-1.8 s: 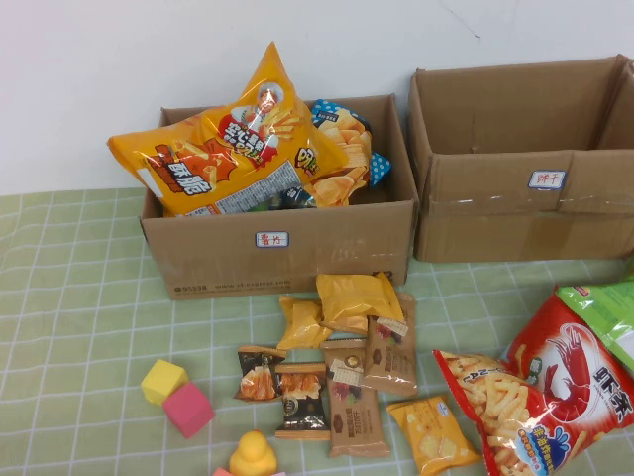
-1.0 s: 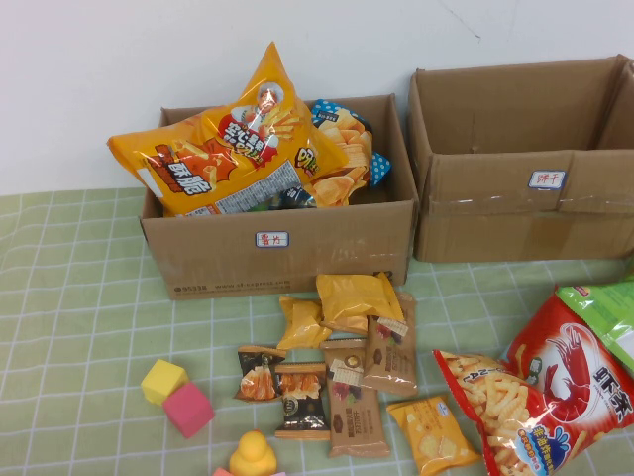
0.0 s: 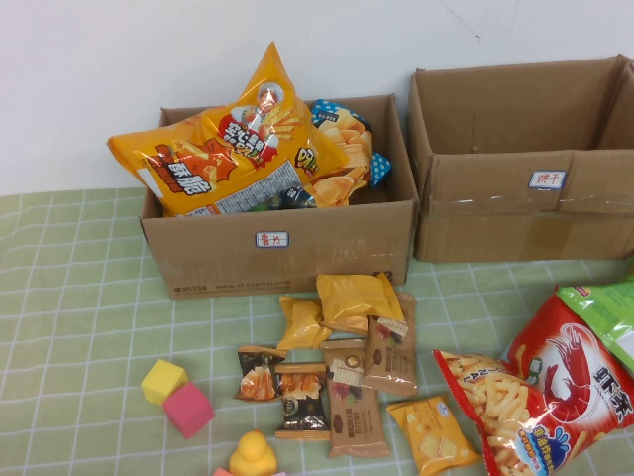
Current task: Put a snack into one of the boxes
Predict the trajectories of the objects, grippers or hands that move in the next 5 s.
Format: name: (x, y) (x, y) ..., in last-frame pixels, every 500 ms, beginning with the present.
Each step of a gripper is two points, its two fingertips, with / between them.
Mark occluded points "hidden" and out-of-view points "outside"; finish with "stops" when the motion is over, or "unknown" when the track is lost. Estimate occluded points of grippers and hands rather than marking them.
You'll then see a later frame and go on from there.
green chip bag: (622, 319) (622, 319) (622, 319) (622, 319) (622, 319) (622, 319) (622, 319) (621, 317) (618, 314) (613, 298) (599, 231)
red shrimp cracker bag: (544, 395) (544, 395) (544, 395) (544, 395) (544, 395) (544, 395) (544, 395) (543, 395) (541, 397) (538, 399) (531, 404)
robot's right gripper: outside outside outside outside outside outside outside outside (613, 331)/(632, 353) (605, 330)/(606, 331) (602, 233)/(602, 233)

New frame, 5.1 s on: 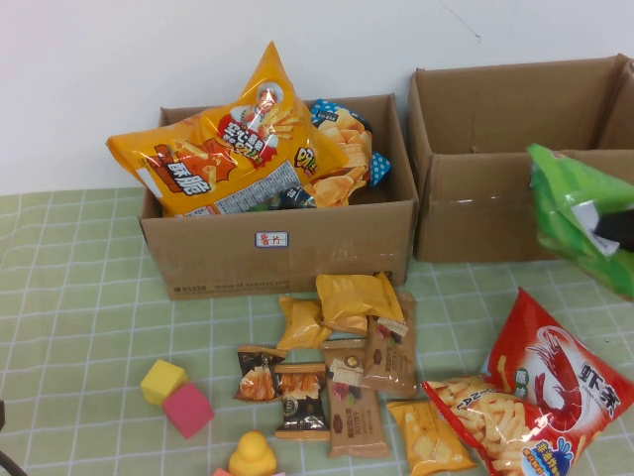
green chip bag: (596, 218) (445, 108) (347, 68) (338, 109) (340, 114) stops
robot's left gripper: outside outside outside outside outside outside outside outside (87, 391)/(87, 391) (222, 316)/(222, 316) (262, 345)/(282, 352)
robot's right gripper: (595, 227)/(595, 227) (464, 70)/(464, 70) (334, 92)/(334, 92) (321, 167)/(338, 163) (334, 137)/(360, 126) (397, 144)/(424, 129) (549, 77)/(550, 76) outside outside outside outside

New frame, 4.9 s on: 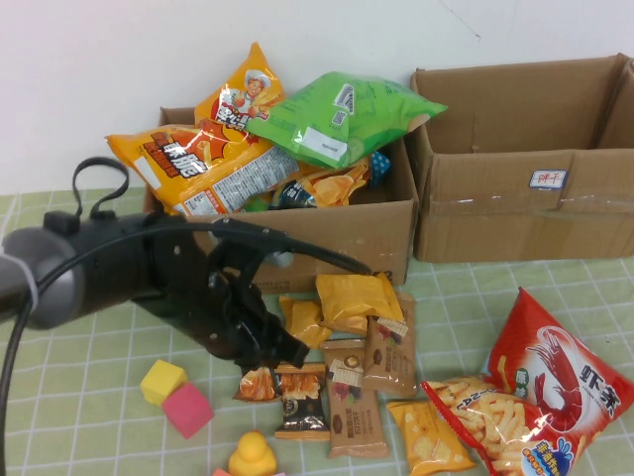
small black and orange snack packet: (259, 373) (259, 373) (260, 373) (271, 357) (383, 240) hidden hidden hidden hidden hidden hidden
robot's left gripper: (275, 356)/(283, 359) (241, 354)/(282, 366) (254, 371)/(293, 378) (266, 375)/(279, 378) (384, 271)/(396, 275) (518, 72)/(531, 80) (499, 92)/(542, 124) (549, 13)/(565, 31) (312, 114)/(312, 115) (268, 328)/(268, 329) (324, 426)/(325, 427)

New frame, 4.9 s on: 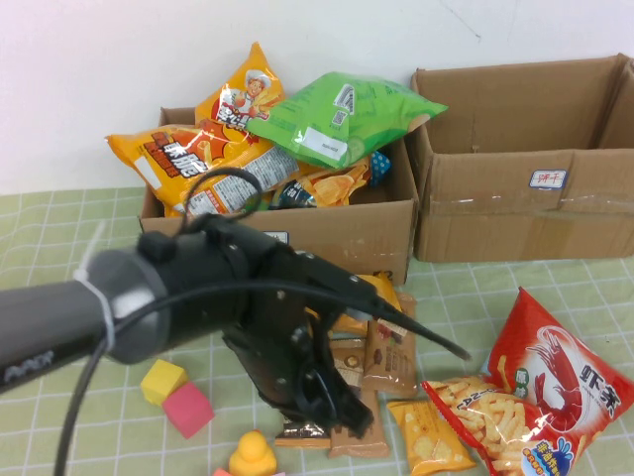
small black and orange snack packet: (302, 409) (299, 402) (295, 395) (290, 385) (290, 385) (308, 361) (392, 231) (464, 109) (480, 38) hidden hidden
robot's left gripper: (317, 415)/(318, 415) (316, 463)/(316, 463) (266, 402)/(266, 402) (289, 351)/(323, 367) (283, 378)/(326, 391) (291, 378)/(322, 389) (320, 308)/(353, 317) (476, 77)/(513, 75) (479, 37)/(534, 41) (491, 38)/(509, 53) outside

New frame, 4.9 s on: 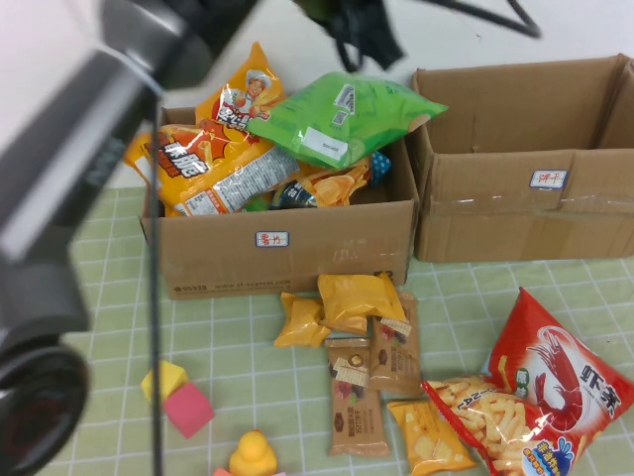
robot's left gripper: (354, 6)/(355, 7) outside (284, 176)/(284, 176) (206, 288)/(206, 288) (169, 389)/(169, 389) (131, 441)/(131, 441) outside outside outside outside outside

